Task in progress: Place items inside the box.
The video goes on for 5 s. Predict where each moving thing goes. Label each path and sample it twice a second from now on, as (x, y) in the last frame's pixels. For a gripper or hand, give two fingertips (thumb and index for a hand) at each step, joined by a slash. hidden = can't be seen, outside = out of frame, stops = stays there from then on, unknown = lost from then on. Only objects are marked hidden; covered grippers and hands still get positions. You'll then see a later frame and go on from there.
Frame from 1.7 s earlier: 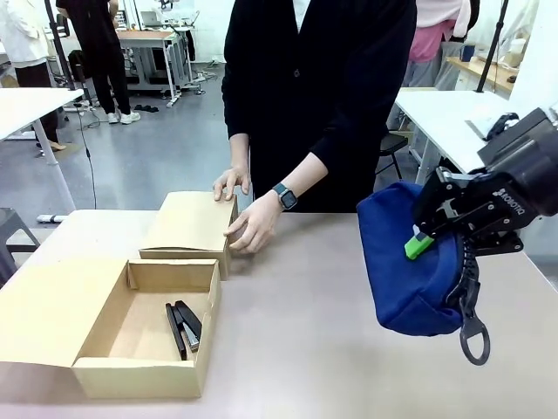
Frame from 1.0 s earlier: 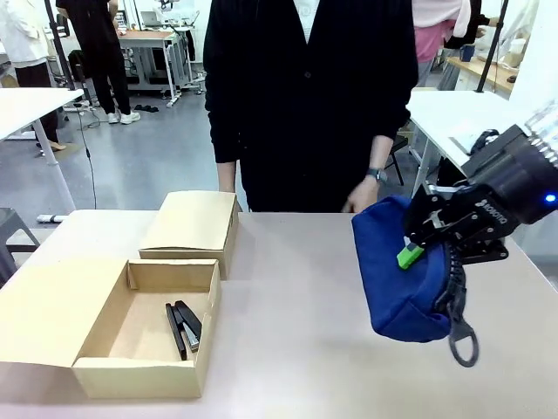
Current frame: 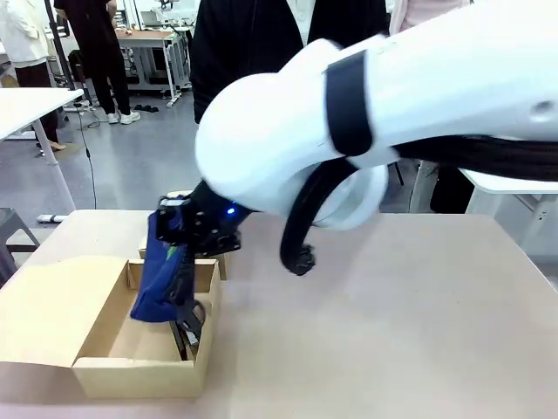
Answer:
blue pencil case: (165, 270) (159, 296) (137, 298) (132, 301) (139, 309) (146, 315) stops
hand on the right: outside (363, 220)/(369, 235) (370, 219)/(376, 234) (377, 219)/(383, 234) (384, 220)/(390, 235) (390, 220)/(395, 235) (391, 220)/(396, 235) (391, 220)/(396, 235) (393, 220)/(398, 235) stops
robot's right gripper: (169, 265)/(166, 264) (166, 280)/(162, 279) (140, 284)/(136, 282) (144, 294)/(140, 293) (151, 311)/(148, 310) (157, 315)/(143, 311) (165, 317)/(136, 309) (167, 314)/(121, 300) (156, 302)/(103, 282) (141, 238)/(91, 193) (132, 255)/(78, 213)

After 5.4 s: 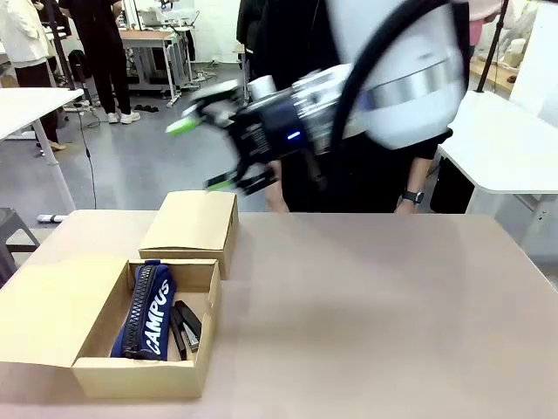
hand on the left: (290, 218)/(284, 233) (288, 218)/(282, 233) (287, 218)/(280, 233) (285, 218)/(279, 234) (283, 218)/(277, 234) stops
robot's left gripper: outside outside outside outside outside outside/(7, 180) outside/(8, 226) outside outside outside outside
robot's right gripper: (204, 187)/(174, 132) (408, 172)/(420, 97) (482, 210)/(505, 142) (491, 201)/(517, 130) stops

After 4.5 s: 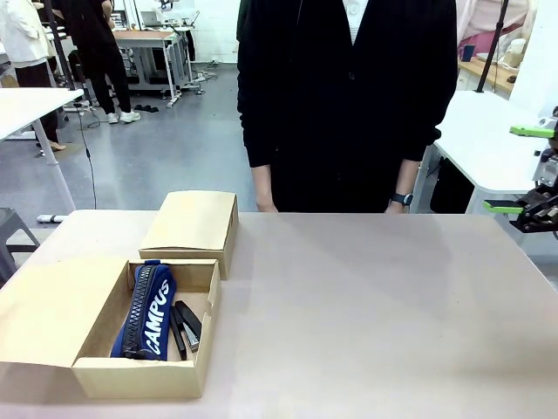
cardboard box with hinged lid: (108, 325) (108, 325) (108, 324) (108, 322) (108, 319) (108, 312) (112, 303) (132, 306) (139, 314) (147, 322) (149, 327)
hand on the left: (279, 218)/(273, 234) (280, 218)/(274, 233) (282, 217)/(276, 233) (286, 217)/(280, 233) (290, 217)/(284, 232) (292, 214)/(286, 229) (283, 216)/(277, 230) (275, 216)/(269, 232) stops
hand on the right: (384, 222)/(389, 237) (386, 222)/(391, 237) (389, 223)/(394, 238) (392, 223)/(397, 238) (396, 223)/(401, 238) (399, 225)/(404, 240) (388, 224)/(392, 239) (384, 223)/(389, 237) stops
robot's left gripper: outside outside outside (1, 333)/(31, 300) outside/(35, 289) outside/(40, 283) (20, 326)/(65, 282) (53, 316)/(96, 275) (120, 330)/(154, 292) (141, 321)/(168, 283) (148, 326)/(173, 288)

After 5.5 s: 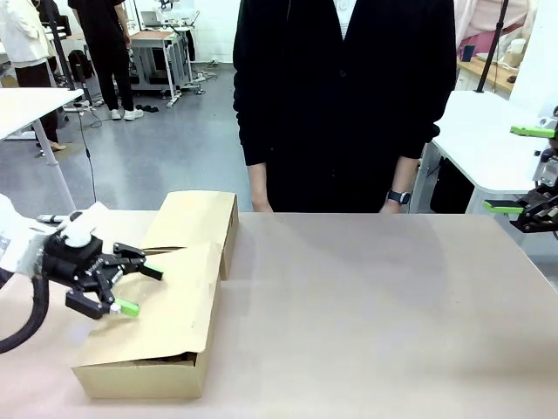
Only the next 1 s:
robot's left gripper: (145, 315)/(168, 278) (91, 265)/(119, 245) (50, 202)/(69, 226)

